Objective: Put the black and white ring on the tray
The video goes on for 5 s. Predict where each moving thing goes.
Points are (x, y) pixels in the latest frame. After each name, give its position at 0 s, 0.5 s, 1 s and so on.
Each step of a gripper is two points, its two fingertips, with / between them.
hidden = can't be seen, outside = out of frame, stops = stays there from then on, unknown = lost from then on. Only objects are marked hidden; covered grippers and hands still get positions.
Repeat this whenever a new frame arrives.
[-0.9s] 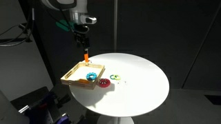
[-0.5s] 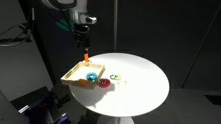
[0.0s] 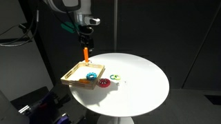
gripper: (89, 55)/(83, 50) (100, 64)/(94, 59) (106, 73)/(100, 68) (108, 80)/(101, 75) (109, 85)/(103, 80) (109, 86)/(102, 81) (109, 86)/(103, 81) (109, 86)/(103, 82) (110, 86)/(103, 82) (108, 86)/(105, 84) (108, 85)/(107, 84)

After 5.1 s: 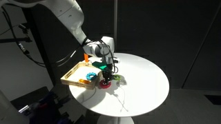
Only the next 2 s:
black and white ring: (105, 82) (108, 74) (102, 64) (96, 58) (92, 70)
gripper: (108, 85)/(107, 84) (111, 77)/(110, 77) (106, 66)/(105, 66) (98, 60)/(97, 59) (94, 58)/(92, 57)

